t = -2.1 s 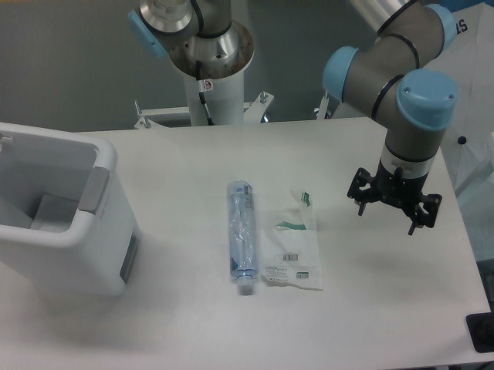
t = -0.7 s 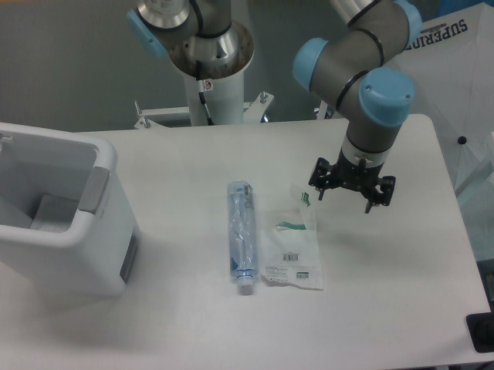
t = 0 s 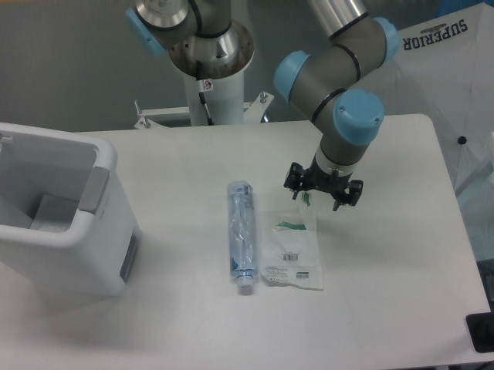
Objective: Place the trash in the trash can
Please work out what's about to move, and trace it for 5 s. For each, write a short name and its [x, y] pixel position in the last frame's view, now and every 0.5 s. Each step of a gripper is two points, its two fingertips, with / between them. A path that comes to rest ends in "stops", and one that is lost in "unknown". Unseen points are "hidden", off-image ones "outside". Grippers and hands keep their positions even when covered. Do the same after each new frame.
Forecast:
clear plastic bag: [292, 244] [291, 244] [291, 245] [299, 254] [308, 265] [317, 275] [266, 267] [215, 244] [128, 218] [82, 185] [67, 180]
gripper: [335, 207]/[295, 196] [308, 207]/[302, 205] [305, 206]/[305, 206] [327, 207]/[327, 207] [344, 214]/[344, 214] [336, 213]/[336, 213] [289, 200]/[289, 200] [240, 170]/[240, 170] [180, 150]/[180, 150] [130, 132]/[130, 132] [84, 123]/[84, 123]

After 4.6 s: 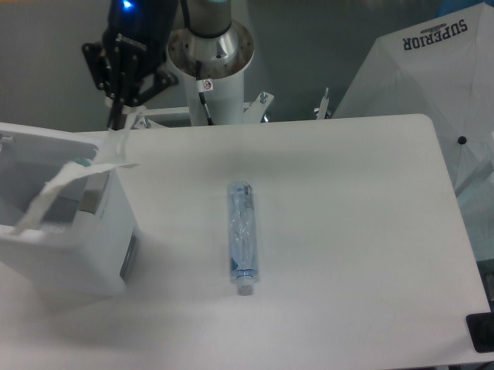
clear plastic bag: [72, 177] [66, 181] [59, 184] [53, 187] stops
gripper: [116, 126]/[116, 126] [81, 124]/[81, 124] [95, 134]/[65, 115] [113, 140]/[66, 111] [183, 169]/[130, 146] [278, 216]/[224, 199] [310, 250]/[260, 238] [298, 266]/[251, 258] [288, 272]/[243, 265] [275, 283]/[231, 279] [270, 284]/[228, 281]

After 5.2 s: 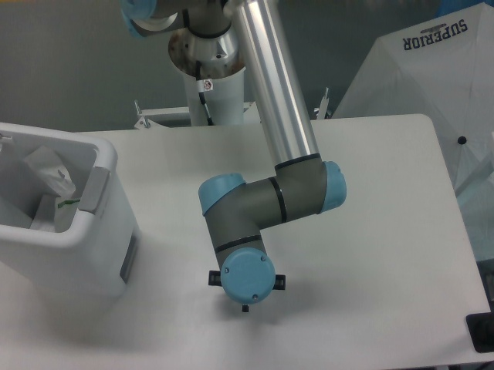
clear plastic bottle: hidden hidden hidden hidden [243, 244] [236, 254] [217, 265] [177, 252] [102, 210] [48, 182] [25, 171]
gripper: [268, 283]/[227, 281] [256, 282]/[231, 281] [251, 282]/[237, 281] [249, 282]/[239, 282] [256, 290]/[245, 290] [260, 301]/[247, 300] [253, 317]/[237, 315] [181, 275]/[164, 269] [97, 225]/[78, 216] [17, 183]/outside outside

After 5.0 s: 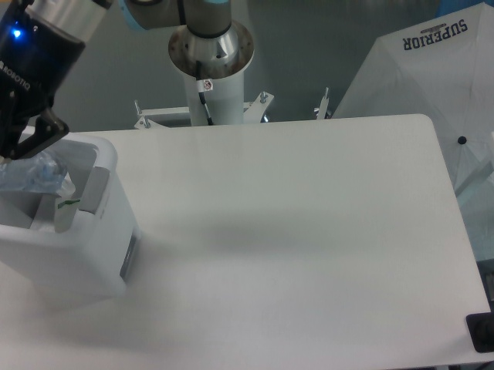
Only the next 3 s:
clear plastic bag: [55, 189] [59, 196] [62, 197] stops
clear plastic bottle: [25, 171] [33, 187] [52, 202] [57, 217] [52, 224] stops
gripper: outside outside [4, 204]/outside [27, 198]/outside [146, 214]/[85, 181] [288, 230]/[229, 211] [367, 242]/[315, 231]

